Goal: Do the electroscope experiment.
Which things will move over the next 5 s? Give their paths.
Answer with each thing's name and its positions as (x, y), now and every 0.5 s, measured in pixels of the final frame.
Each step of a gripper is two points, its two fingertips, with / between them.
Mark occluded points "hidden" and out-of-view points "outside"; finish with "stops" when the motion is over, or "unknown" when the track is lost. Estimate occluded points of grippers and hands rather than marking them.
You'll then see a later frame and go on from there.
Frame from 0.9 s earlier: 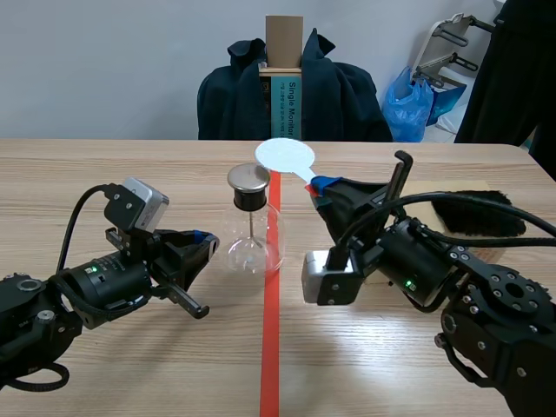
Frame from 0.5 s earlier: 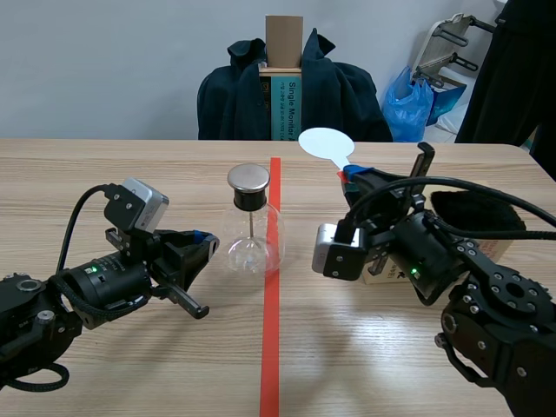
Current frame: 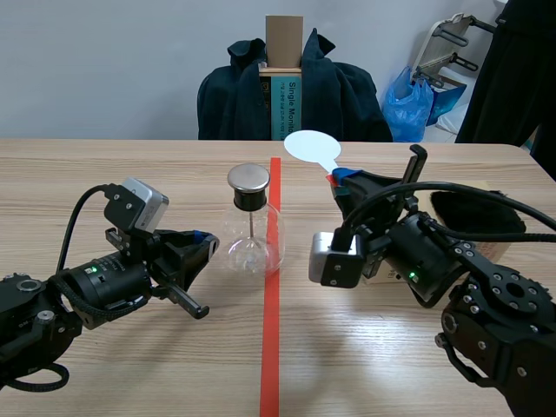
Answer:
white round paddle with red-taped handle: (315, 152) (262, 174) (282, 165) (301, 156) (347, 138) (391, 84) (441, 45) (425, 123) (408, 202) (405, 220) (405, 220)
robot's left gripper: (208, 241)/(208, 241) (208, 241)/(208, 241) (208, 241)/(208, 241) (208, 242)/(208, 242) (208, 241)/(208, 241) (208, 241)/(208, 241) (174, 258)/(174, 258) (105, 228)/(105, 228) (56, 204)/(107, 251) (45, 184)/(121, 254) (45, 194)/(120, 263)
robot's right gripper: (334, 175)/(334, 174) (294, 199)/(294, 197) (290, 202)/(290, 201) (325, 179)/(325, 178) (355, 169)/(355, 168) (416, 91)/(417, 90) (460, 107)/(461, 105) (433, 250)/(433, 249) (418, 237)/(419, 236) (414, 265)/(444, 215) (486, 285)/(544, 225)

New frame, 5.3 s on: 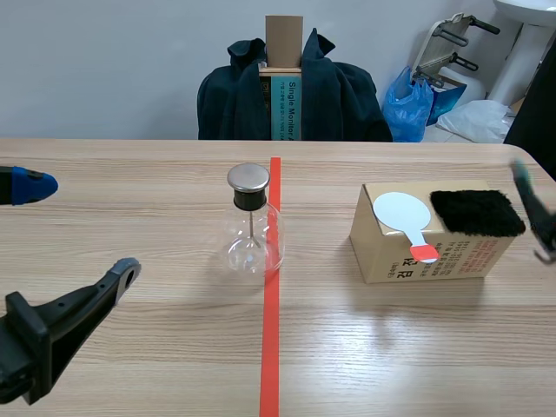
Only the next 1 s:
robot's left gripper: (42, 192)/(118, 260) (41, 193)/(116, 271) (41, 200)/(114, 277)
robot's right gripper: (516, 165)/outside (467, 85)/outside (393, 142)/(464, 83)

